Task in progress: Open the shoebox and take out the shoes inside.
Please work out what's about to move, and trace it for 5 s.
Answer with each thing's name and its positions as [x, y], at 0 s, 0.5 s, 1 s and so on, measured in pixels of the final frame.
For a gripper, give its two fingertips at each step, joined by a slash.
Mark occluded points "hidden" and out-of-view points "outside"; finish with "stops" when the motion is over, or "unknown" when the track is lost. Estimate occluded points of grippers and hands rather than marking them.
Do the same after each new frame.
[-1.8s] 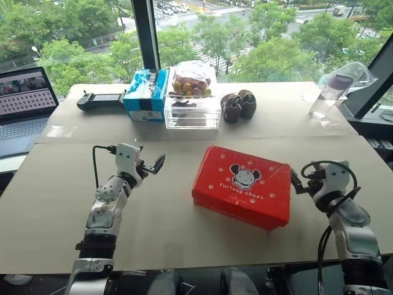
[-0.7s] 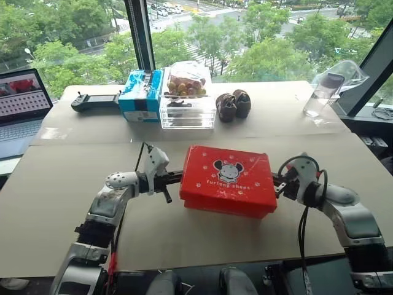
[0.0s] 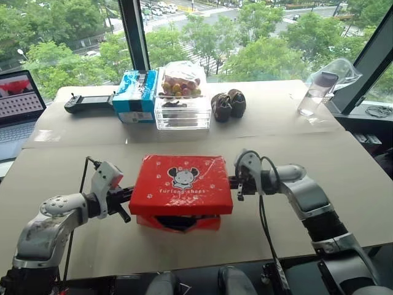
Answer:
red shoebox: [181, 192] [168, 186] [180, 184] [185, 183] [183, 183] [171, 162] [169, 163] [169, 170] [170, 176] stops
left gripper: [141, 190]/[141, 192] [122, 173]/[122, 176] [138, 182]/[138, 184] [128, 183]/[128, 185] [102, 162]/[102, 164] [92, 157]/[102, 177] [96, 163]/[108, 188] [101, 170]/[113, 196] [106, 176]/[118, 203] stops
right gripper: [221, 181]/[221, 184] [217, 184]/[217, 186] [220, 172]/[220, 174] [235, 174]/[235, 175] [230, 190]/[230, 192] [203, 141]/[204, 143] [196, 135]/[196, 143] [194, 143]/[193, 160] [192, 152]/[190, 176] [189, 155]/[187, 173] [188, 155]/[183, 166]

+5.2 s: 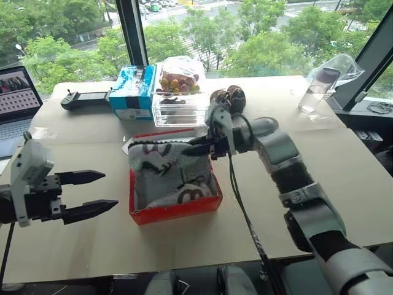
red shoebox: [173, 176] [173, 176] [172, 177] [171, 177] [178, 175] [180, 175] [177, 173] [177, 161] [170, 165] [161, 160] [168, 162]
white sneaker with brown logo: [167, 159] [209, 142] [231, 142] [234, 145] [241, 146] stops
white sneaker with brown logo: [181, 197] [181, 197] [180, 197] [179, 198] [185, 196] [185, 195] [181, 189] [172, 155] [175, 160] [166, 162] [169, 166]
left gripper: [106, 175]/[119, 201] [115, 172]/[126, 198] [123, 169]/[132, 194] [123, 169]/[133, 194] [123, 168]/[134, 194] [117, 166]/[130, 191] [120, 168]/[133, 194] [122, 167]/[135, 192] [123, 164]/[137, 189] stops
right gripper: [186, 143]/[181, 152] [222, 139]/[220, 145] [247, 140]/[248, 143] [259, 119]/[259, 125] [200, 157]/[198, 177] [194, 181]/[195, 196] [191, 178]/[190, 189] [186, 141]/[182, 146] [186, 152]/[183, 157] [178, 156]/[174, 161] [180, 157]/[175, 164]

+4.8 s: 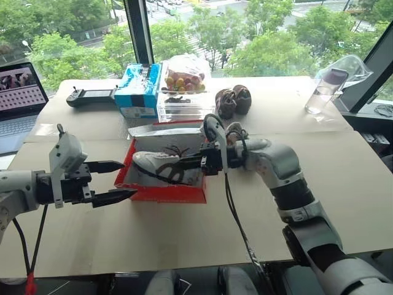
white sneaker with brown logo: [166, 167] [172, 164] [164, 162] [168, 166] [176, 176] [175, 179] [176, 179] [176, 179] [171, 168] [165, 149] [244, 116]
left gripper: [125, 165]/[138, 191] [126, 165]/[139, 190] [127, 165]/[140, 190] [128, 164]/[141, 190] [130, 164]/[142, 188] [131, 163]/[143, 187] [132, 165]/[146, 188] [132, 166]/[146, 190] [130, 166]/[144, 190] [128, 164]/[141, 189] [135, 141]/[148, 168]
right gripper: [178, 159]/[174, 165] [182, 155]/[177, 163] [176, 151]/[171, 159] [182, 153]/[178, 163] [184, 144]/[181, 156] [189, 149]/[188, 162] [192, 161]/[192, 172] [185, 172]/[188, 180] [181, 161]/[185, 167] [177, 134]/[183, 142] [258, 105]/[261, 112]

